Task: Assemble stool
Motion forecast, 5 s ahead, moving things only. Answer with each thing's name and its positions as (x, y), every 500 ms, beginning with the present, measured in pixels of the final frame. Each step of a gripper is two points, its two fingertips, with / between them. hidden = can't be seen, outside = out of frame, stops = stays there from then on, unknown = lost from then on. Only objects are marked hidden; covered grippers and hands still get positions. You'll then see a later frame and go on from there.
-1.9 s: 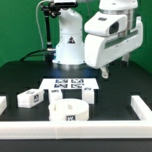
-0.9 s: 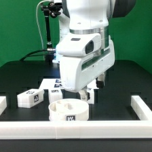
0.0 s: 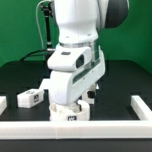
round white stool seat: (70, 112) (71, 111) (72, 112) (72, 112) (86, 110) (103, 109) (112, 110) (114, 111) (117, 114) (116, 115) (114, 115)
gripper: (78, 111)/(90, 99) (78, 114)/(89, 102) (81, 111)/(87, 105) (81, 111)/(87, 105) (93, 109)/(98, 103) (119, 108)/(122, 103) (128, 110)/(130, 105) (128, 109)/(130, 105) (132, 114)/(133, 110) (130, 114)/(132, 109) (127, 109)/(132, 95)

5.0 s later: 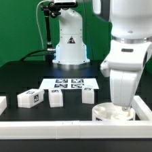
gripper: (127, 109)/(132, 95) (101, 96)/(110, 84) (89, 95)/(101, 84) (75, 97)/(95, 89) (74, 95)/(97, 90) (76, 92)/(100, 93) (77, 92)/(101, 93) (77, 92)/(100, 92) (77, 92)/(99, 92) (76, 96)/(98, 96) (79, 98)/(97, 98)

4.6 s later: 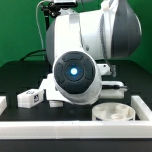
white stool leg: hidden hidden hidden (107, 81) (109, 80) (115, 75) (118, 76) (121, 82) (119, 86) (118, 89) (116, 92)
gripper: (76, 96)/(98, 96) (81, 98)/(95, 98) (84, 97)/(95, 97) (96, 85)/(108, 84) (100, 85)/(112, 84) (108, 74)/(121, 73) (111, 77)/(125, 75) (114, 80)/(128, 78) (110, 81)/(125, 79) (109, 82)/(124, 80) (109, 87)/(123, 86)

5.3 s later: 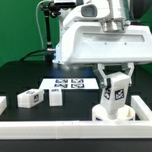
white stool leg: (115, 94) (113, 93) (112, 92) (119, 93) (122, 94) (122, 96) (121, 98) (121, 100) (121, 101) (123, 102) (123, 102)
gripper: (109, 88)/(123, 87) (106, 85)/(120, 85) (106, 86)/(119, 86) (116, 87)/(128, 86) (117, 87)/(130, 86) (116, 88)/(128, 88) (117, 92)/(129, 91) (116, 94)/(128, 93) (112, 95)/(132, 93) (113, 91)/(137, 89) (113, 81)/(137, 79)

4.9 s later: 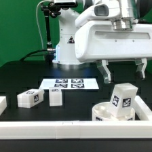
white stool leg: (123, 102) (123, 102) (123, 102) (123, 102) (123, 102) (123, 102) (122, 101) (121, 101) (121, 100) (120, 100) (117, 100)
gripper: (113, 82)/(137, 80) (112, 79)/(137, 76) (114, 84)/(137, 78) (116, 88)/(136, 81) (120, 90)/(128, 82) (122, 91)/(120, 83) (126, 95)/(113, 86) (124, 98)/(111, 91) (120, 97)/(113, 92) (115, 96)/(114, 90) (112, 95)/(116, 90)

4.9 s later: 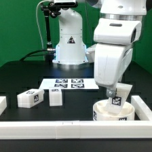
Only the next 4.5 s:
round white stool seat: (114, 112) (110, 112) (113, 113) (118, 114) (119, 113) (120, 113) stops
white stool leg: (118, 100) (113, 100) (113, 101) (117, 102) (124, 101) (128, 101) (130, 100) stops
gripper: (112, 95)/(115, 90) (105, 95)/(114, 91) (104, 95)/(117, 93) (109, 94)/(125, 94) (119, 93)/(134, 94) (126, 92)/(138, 95) (132, 92)/(140, 96) (130, 88)/(145, 96) (127, 78)/(149, 82) (125, 82)/outside

